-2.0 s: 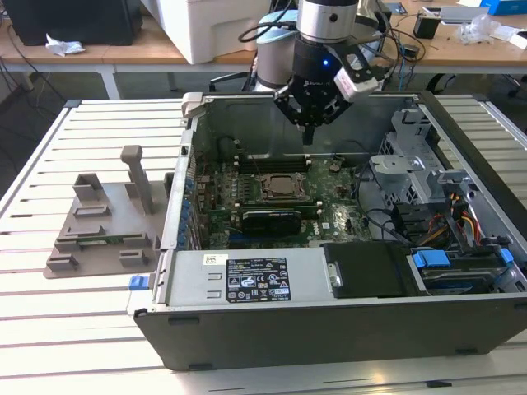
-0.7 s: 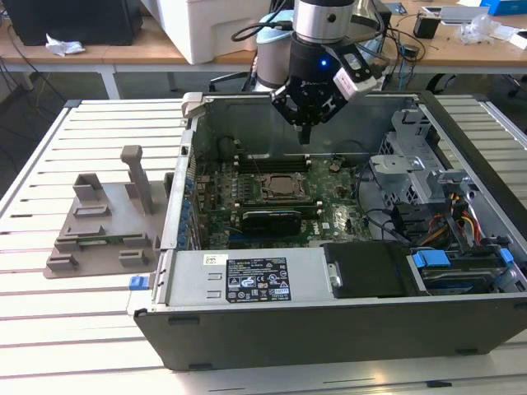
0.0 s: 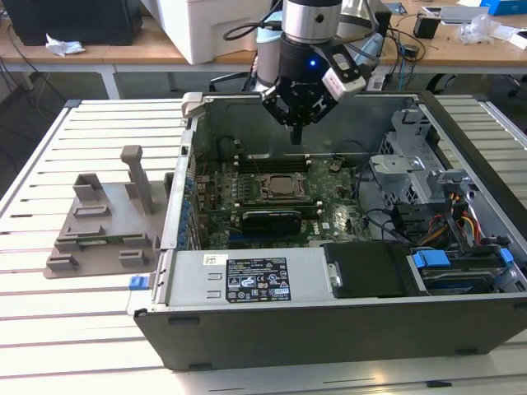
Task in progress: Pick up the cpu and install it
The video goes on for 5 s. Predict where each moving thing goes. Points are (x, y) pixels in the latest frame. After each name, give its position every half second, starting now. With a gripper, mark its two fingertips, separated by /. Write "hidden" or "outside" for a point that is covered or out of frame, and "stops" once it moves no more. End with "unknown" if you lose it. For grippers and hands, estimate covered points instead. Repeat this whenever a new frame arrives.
thin metal CPU socket lever: (256, 165) (256, 165) (256, 165) (256, 165) (256, 165) (258, 165) (264, 165) (269, 166) (274, 166) stops
gripper: (294, 141)/(294, 141) (290, 141)/(290, 142) (286, 142)/(286, 142) (278, 142)/(278, 142) (260, 143)/(259, 143) (244, 145)/(244, 145) (241, 149)/(241, 150) (250, 150)/(249, 150) (261, 150)/(260, 150) (266, 150)/(266, 150) (266, 151)/(266, 151)

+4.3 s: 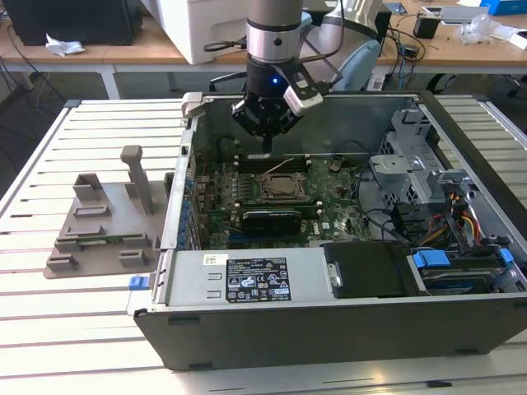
gripper: (266, 150)/(266, 150) (266, 150)/(266, 150) (266, 152)/(266, 152) (266, 154)/(266, 154) (266, 155)/(265, 155) (267, 160)/(267, 160) (270, 163)/(270, 163) (273, 166)/(273, 166) (276, 167)/(276, 167) (279, 168)/(279, 168) (283, 169)/(283, 169)

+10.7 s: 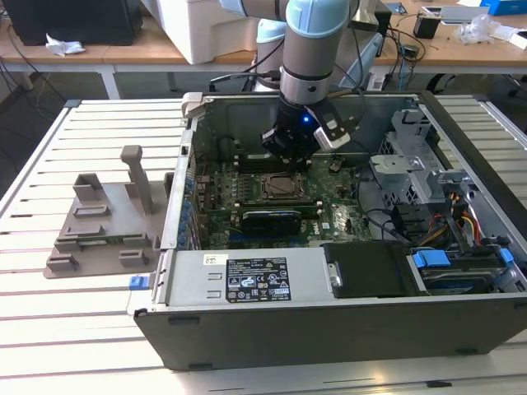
gripper: (290, 169)/(289, 169) (290, 171)/(289, 171) (290, 172)/(289, 172) (290, 172)/(289, 172) (290, 173)/(289, 173) (290, 169)/(290, 169) (292, 182)/(292, 182) (294, 168)/(294, 168) (295, 160)/(295, 160) (295, 160)/(295, 160) (296, 171)/(296, 171)

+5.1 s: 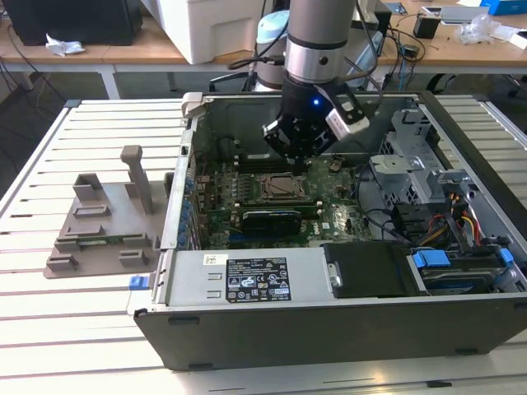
gripper: (296, 172)/(296, 173) (294, 171)/(293, 171) (286, 187)/(286, 187) (265, 200)/(265, 200) (258, 199)/(258, 199) (258, 198)/(257, 198) (258, 200)/(258, 200) (262, 191)/(261, 191) (277, 191)/(277, 191) (282, 186)/(282, 186) (283, 184)/(283, 184)

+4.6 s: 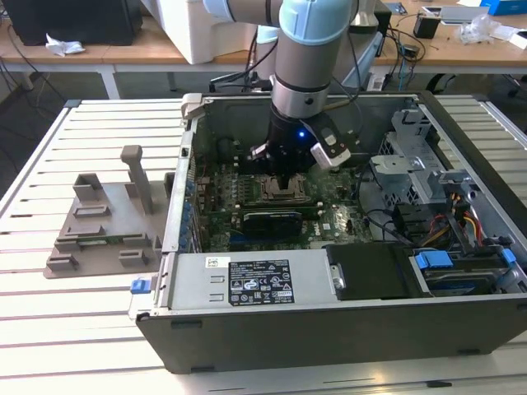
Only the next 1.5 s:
gripper: (282, 186)/(282, 186) (283, 183)/(283, 183) (284, 171)/(284, 171) (285, 164)/(285, 164)

